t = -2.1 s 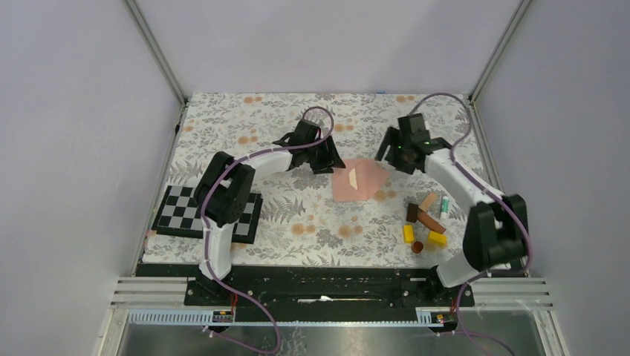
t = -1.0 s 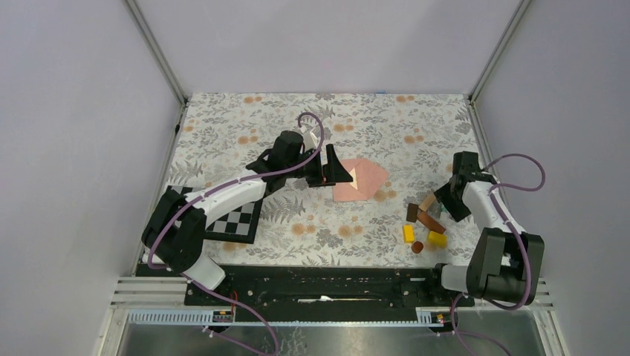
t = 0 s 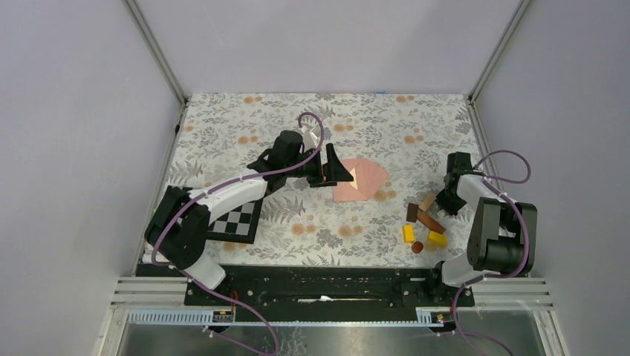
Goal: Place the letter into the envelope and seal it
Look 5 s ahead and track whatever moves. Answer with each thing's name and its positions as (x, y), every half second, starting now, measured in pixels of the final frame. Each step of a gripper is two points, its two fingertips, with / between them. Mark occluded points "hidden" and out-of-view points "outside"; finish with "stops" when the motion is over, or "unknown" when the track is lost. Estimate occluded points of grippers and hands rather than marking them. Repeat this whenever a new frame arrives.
green and white glue stick: hidden hidden hidden (366, 200) (364, 206) (361, 208) (361, 208) (354, 202) (345, 197) (337, 191) (334, 190)
small white glue cap: hidden hidden hidden (370, 210) (368, 215) (365, 215) (365, 215) (357, 205) (347, 195) (338, 185) hidden
robot's left gripper: (338, 182)/(353, 177) (338, 178)/(353, 173) (334, 154)/(351, 167) (341, 173)/(351, 201) (353, 180)/(360, 199) (362, 193)/(364, 203) (363, 198)/(363, 200) (363, 206)/(364, 210) (343, 192)/(345, 194) (340, 204)/(341, 206) (337, 202)/(338, 203)
robot's right gripper: (444, 209)/(448, 213) (444, 197)/(448, 201) (384, 171)/(388, 173) (370, 187)/(373, 190) (361, 208)/(363, 211) (358, 208)/(361, 212) (358, 209)/(361, 213) (361, 171)/(376, 180) (351, 169)/(367, 168) (334, 177)/(347, 174) (331, 179)/(341, 176)

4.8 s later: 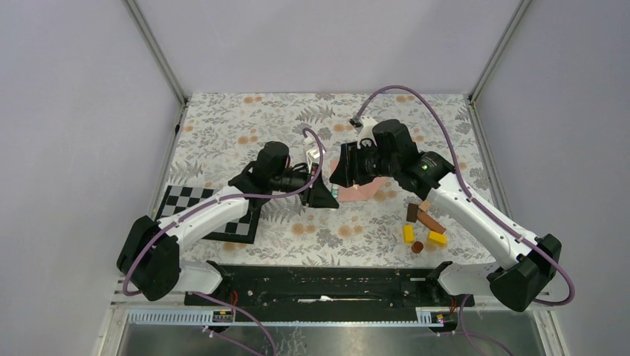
green and white glue stick: (335, 191) (334, 190) (333, 190) (330, 193) (321, 185) (319, 180) (319, 178) (321, 173) (323, 166) (323, 169) (323, 172)
robot's left gripper: (338, 203)/(339, 204) (337, 201)/(338, 203) (337, 202)/(338, 203) (333, 204)/(334, 205) (322, 196)/(323, 196) (322, 186)/(324, 187) (322, 186)/(324, 187) (323, 186)/(324, 186) (328, 174)/(329, 174) stops
robot's right gripper: (330, 179)/(342, 175) (331, 179)/(339, 177) (330, 181)/(335, 180) (334, 164)/(339, 163) (386, 161)/(392, 162) (399, 193)/(404, 195) (396, 196)/(401, 198) (393, 193)/(407, 200) (370, 149)/(390, 154) (324, 151)/(339, 149) (316, 160)/(326, 158)

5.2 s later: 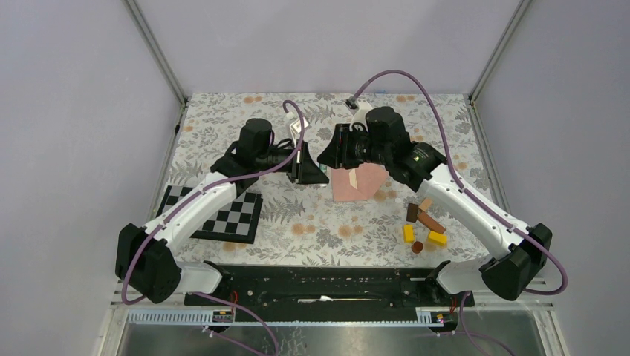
green and white glue stick: (324, 173) (324, 171) (322, 170) (317, 152) (312, 134) hidden hidden (297, 119) (302, 123) hidden hidden
robot's left gripper: (328, 178)/(329, 179) (328, 177)/(329, 178) (330, 168)/(332, 169) (325, 158)/(328, 158) (316, 129)/(319, 127) (314, 131)/(317, 129) (310, 127)/(312, 125) stops
robot's right gripper: (318, 159)/(325, 158) (320, 157)/(324, 157) (320, 155)/(324, 155) (321, 149)/(340, 149) (316, 153)/(330, 149) (306, 147)/(318, 143) (302, 141)/(307, 139) (293, 138)/(298, 136) (301, 147)/(321, 139) (309, 145)/(327, 138) (298, 142)/(313, 136)

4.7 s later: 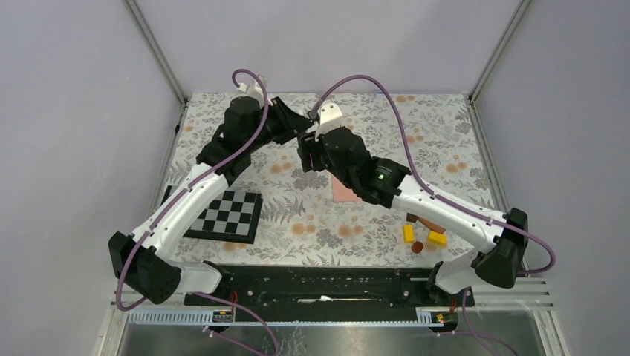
green and white glue stick: hidden hidden hidden (299, 116) (307, 120) hidden (306, 127) (302, 122) (305, 117) hidden (306, 123)
robot's right gripper: (299, 149)/(317, 141) (302, 138)/(308, 136) (302, 145)/(306, 143) (308, 141)/(326, 132) (302, 140)/(320, 132) (305, 133)/(311, 130) (304, 142)/(306, 139) (316, 138)/(330, 125) (306, 144)/(327, 133) (305, 135)/(322, 127) (307, 135)/(312, 132)

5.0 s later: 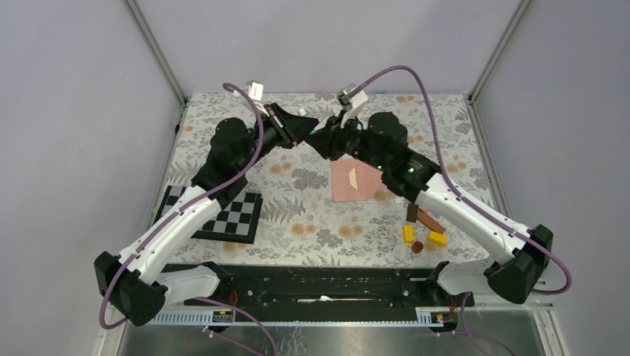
robot's right gripper: (307, 136)/(312, 133) (308, 145)/(313, 135) (301, 144)/(321, 131) (309, 134)/(320, 128) (310, 135)/(315, 132) (311, 146)/(311, 142) (314, 140)/(326, 127) (308, 134)/(324, 124) (308, 130)/(321, 123) (307, 129)/(315, 125) (311, 132)/(317, 128)

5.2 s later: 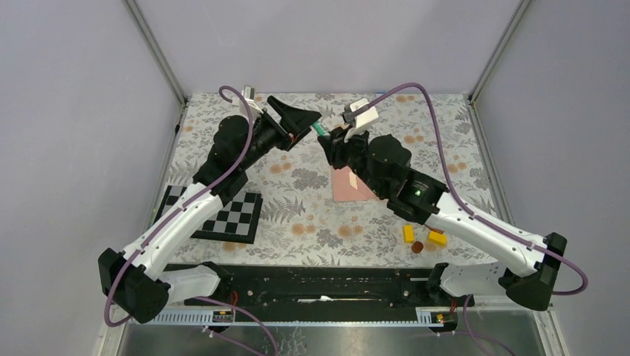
green and white glue stick: (320, 130) (337, 153) (345, 178) (346, 184) (347, 185) (347, 184) hidden hidden hidden (350, 162) (349, 166)
robot's left gripper: (310, 126)/(319, 113) (299, 119)/(320, 134) (334, 166)/(341, 194) (343, 170)/(347, 189) (348, 179)/(349, 186) (353, 180)/(353, 183) (355, 178)/(356, 181) (347, 165)/(358, 190) (323, 141)/(333, 144) (334, 163)/(334, 163) (338, 167)/(338, 167)
robot's right gripper: (320, 136)/(326, 133) (348, 161)/(354, 160) (349, 184)/(354, 182) (350, 190)/(355, 188) (350, 189)/(355, 187) (348, 183)/(359, 180) (348, 177)/(356, 176) (353, 172)/(359, 171) (361, 156)/(366, 156) (349, 160)/(354, 159) (347, 162)/(352, 162)

